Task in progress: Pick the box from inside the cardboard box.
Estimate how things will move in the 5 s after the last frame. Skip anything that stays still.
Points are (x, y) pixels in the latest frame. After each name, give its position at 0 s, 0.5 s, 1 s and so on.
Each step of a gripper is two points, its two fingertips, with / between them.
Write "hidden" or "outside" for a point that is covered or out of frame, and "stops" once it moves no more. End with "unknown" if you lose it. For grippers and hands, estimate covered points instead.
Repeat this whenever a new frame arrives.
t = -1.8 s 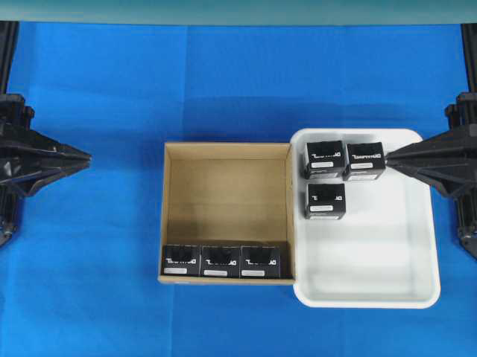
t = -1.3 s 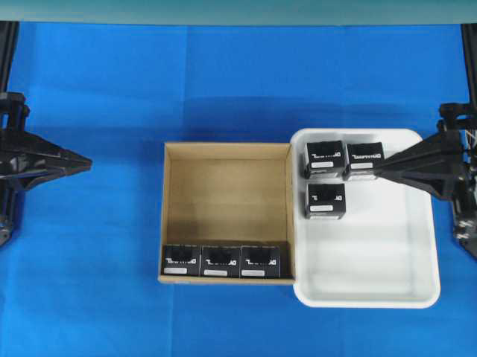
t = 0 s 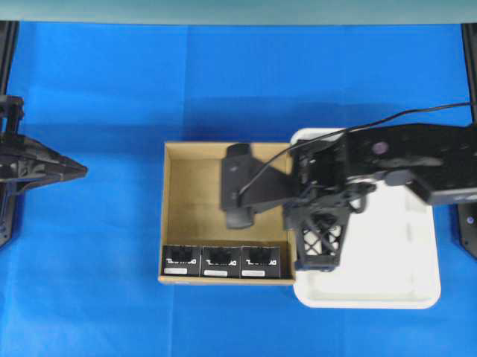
small black box with white label: (260, 262) (260, 262) (260, 262) (260, 262) (260, 262) (260, 259) (261, 250) (263, 233) (264, 211) (264, 197) (265, 192)
robot's right gripper: (290, 226)/(290, 226) (259, 235)/(258, 221) (245, 261)/(249, 211) (251, 268)/(254, 223) (253, 276)/(255, 232) (255, 281)/(258, 237) (258, 268)/(263, 226) (258, 240)/(264, 200) (261, 216)/(268, 177) (260, 204)/(267, 165) (257, 197)/(263, 153)

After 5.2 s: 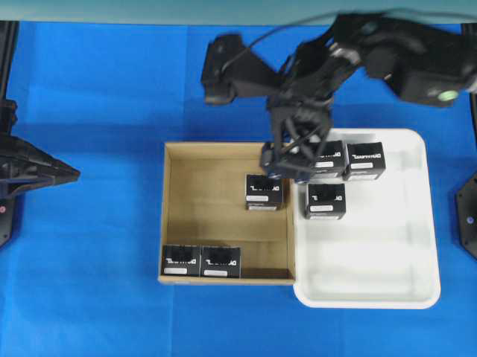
small black box with white label: (265, 192) (265, 192) (265, 192) (265, 192) (265, 192) (265, 192) (264, 192) (264, 194) (263, 195) (268, 174) (321, 146)
robot's left gripper: (63, 166)/(63, 166) (62, 167)/(62, 167) (54, 165)/(54, 165) (48, 165)/(48, 165) (47, 167)/(47, 167) (47, 167)/(47, 167) (47, 168)/(47, 168) (49, 168)/(49, 168) stops
robot's right gripper: (265, 181)/(269, 132) (301, 152)/(304, 93) (286, 162)/(291, 106) (268, 194)/(270, 146) (264, 201)/(264, 153) (260, 204)/(258, 156) (259, 213)/(257, 166) (259, 218)/(257, 172) (258, 216)/(256, 188) (254, 195)/(251, 162) (309, 162)/(307, 123)

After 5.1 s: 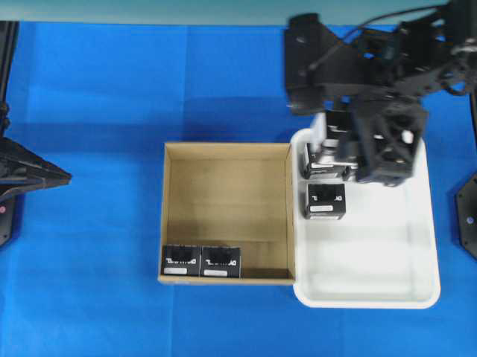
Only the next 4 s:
small black box with white label: (339, 139) (385, 168) (390, 191) (376, 198) (369, 203) stops
robot's right gripper: (335, 159)/(333, 120) (395, 178)/(393, 142) (388, 208)/(387, 176) (370, 215)/(370, 186) (361, 219)/(361, 190) (362, 221)/(360, 193) (359, 229)/(357, 184) (362, 217)/(360, 168) (375, 205)/(376, 151)

